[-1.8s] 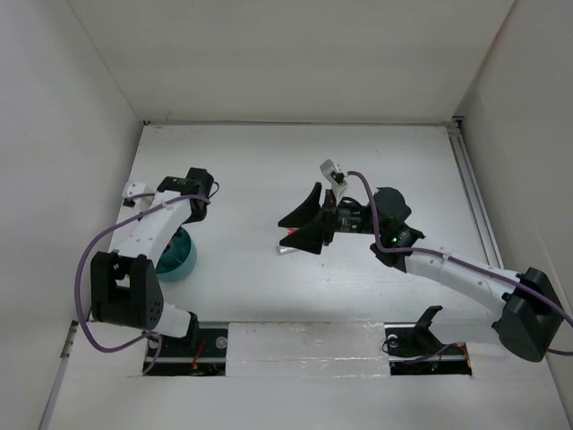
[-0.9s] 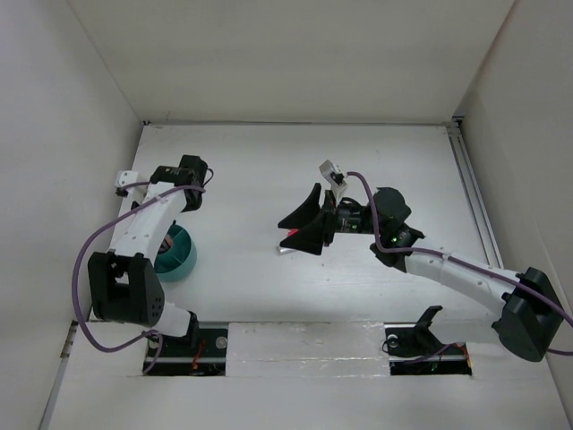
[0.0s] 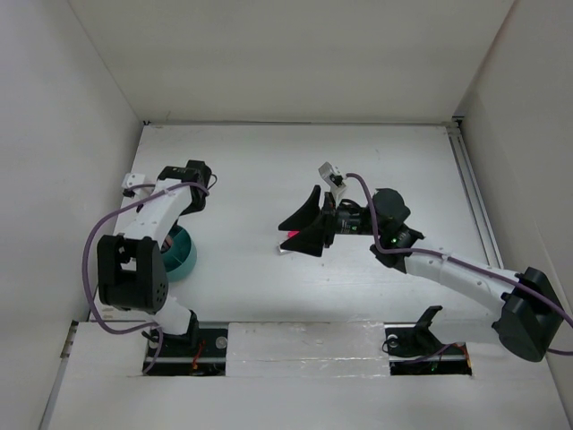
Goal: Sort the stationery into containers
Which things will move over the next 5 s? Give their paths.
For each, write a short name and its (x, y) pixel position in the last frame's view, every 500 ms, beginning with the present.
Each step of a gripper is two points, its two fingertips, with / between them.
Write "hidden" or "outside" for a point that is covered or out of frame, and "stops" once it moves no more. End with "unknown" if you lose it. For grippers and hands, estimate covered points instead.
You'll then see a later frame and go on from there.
robot's left gripper: (150, 224)/(151, 220) (150, 227)/(152, 222) (152, 228)/(155, 219) (142, 218)/(154, 185) (148, 184)/(179, 160) (158, 202)/(191, 182) (162, 199)/(194, 181) stops
robot's right gripper: (280, 244)/(278, 227) (280, 244)/(278, 227) (280, 244)/(278, 227) (267, 226)/(278, 211) (295, 197)/(323, 205) (308, 206)/(324, 220) (305, 210)/(319, 224) (310, 211)/(323, 226) (310, 215)/(322, 228) (312, 215)/(321, 226) (312, 216)/(315, 220)

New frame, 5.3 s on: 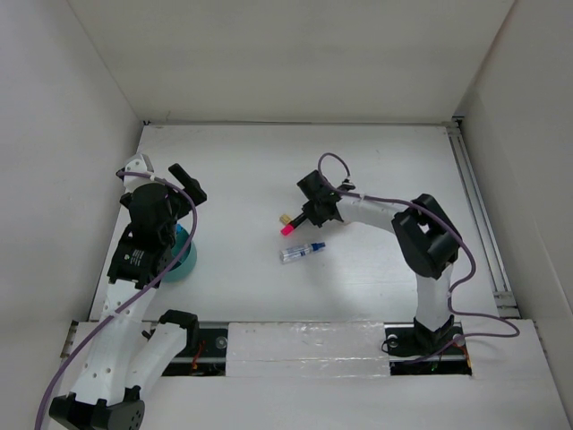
pink-capped black highlighter: (295, 223) (296, 222) (298, 223) (298, 225) (300, 225) (299, 224) (301, 223) (302, 222) (302, 222) (303, 218) (306, 209)
clear spray bottle with blue cap: (302, 252) (304, 255) (305, 259) stops
robot's left gripper: (163, 199)/(195, 181) (162, 199)/(195, 181) (162, 199)/(195, 181) (162, 199)/(195, 181) (162, 199)/(195, 181) (160, 199)/(193, 181) (159, 199)/(192, 181) (157, 199)/(190, 180) (157, 199)/(190, 181) (159, 199)/(192, 181) (197, 191)/(228, 184)
robot's right gripper: (309, 214)/(311, 217) (311, 213)/(312, 214) (312, 208)/(312, 208) (307, 209)/(315, 217) (304, 213)/(312, 221) (305, 213)/(313, 220) (307, 213)/(312, 218) (308, 214)/(314, 219) (310, 215)/(315, 219) (309, 214)/(314, 218) (316, 203)/(323, 206)

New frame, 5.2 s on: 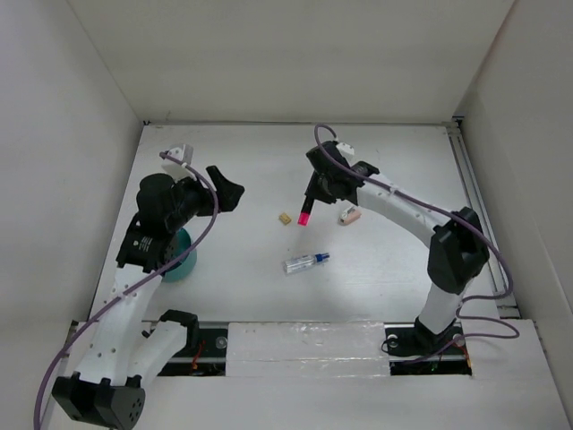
pink-capped black highlighter: (307, 207) (289, 200) (273, 197) (259, 204) (248, 209) (235, 203) hidden hidden hidden hidden hidden
robot's left gripper: (213, 190)/(243, 187) (242, 196)/(263, 203) (247, 197)/(265, 208) (247, 197)/(262, 204) (251, 200)/(254, 202) (248, 197)/(251, 198) (184, 186)/(187, 183) (154, 201)/(157, 198) (141, 209)/(143, 206) (145, 216)/(147, 213) (148, 221)/(150, 218)
robot's right gripper: (310, 193)/(317, 196) (294, 177)/(300, 179) (264, 181)/(270, 182) (254, 184)/(260, 184) (244, 192)/(250, 192) (243, 191)/(249, 190) (294, 175)/(317, 173) (281, 207)/(304, 202) (282, 215)/(303, 207) (287, 220)/(307, 210) (288, 220)/(307, 211)

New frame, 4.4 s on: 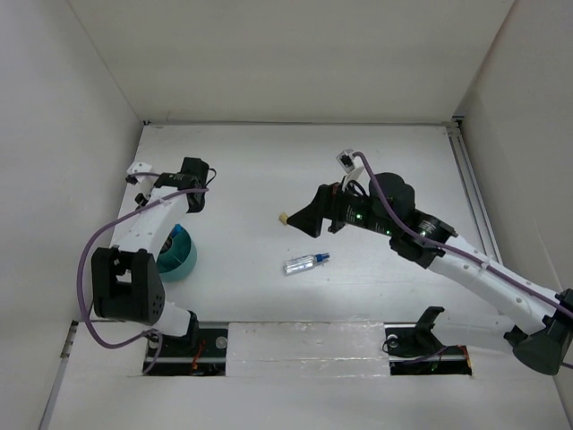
robot's left gripper: (145, 218)/(147, 215) (148, 219)/(150, 216) (150, 227)/(151, 224) (152, 228)/(154, 225) (151, 226)/(153, 223) (152, 226)/(154, 223) (157, 223)/(159, 220) (157, 224)/(159, 221) (154, 225)/(157, 220) (155, 225)/(159, 219) (154, 226)/(161, 215)

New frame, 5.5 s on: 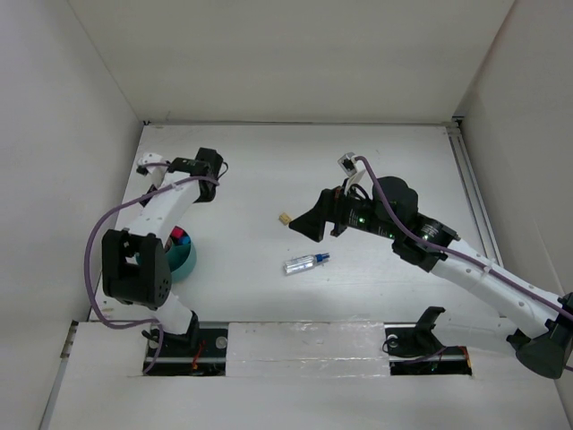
robot's left gripper: (151, 218)/(165, 196) (104, 193)/(124, 161) (130, 208)/(153, 183) (137, 219)/(159, 194) (141, 219)/(156, 202) (143, 222)/(157, 207) (142, 221)/(156, 206) (138, 225)/(155, 206) (144, 229)/(160, 212) (146, 227)/(158, 214) (150, 224)/(155, 219)

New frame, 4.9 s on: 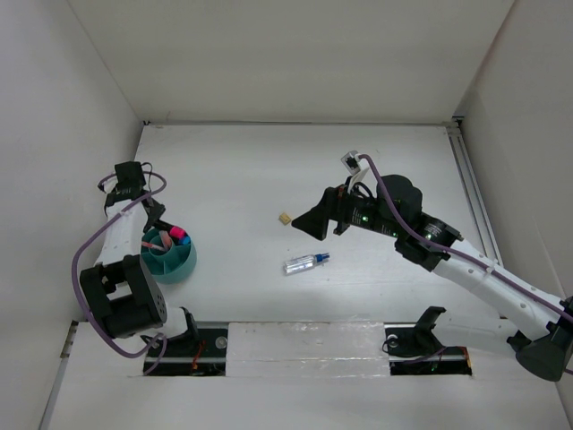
pink-capped black highlighter: (166, 228) (166, 229) (158, 225) (153, 211) hidden hidden hidden (160, 225) (165, 225) (175, 225) (170, 224)
robot's left gripper: (150, 225)/(155, 218) (150, 224)/(155, 219) (139, 217)/(144, 211) (132, 201)/(137, 196) (141, 184)/(147, 179) (136, 196)/(141, 191) (132, 201)/(137, 196) (135, 210)/(139, 206) (138, 212)/(142, 207) (156, 212)/(161, 209) (147, 209)/(151, 205)

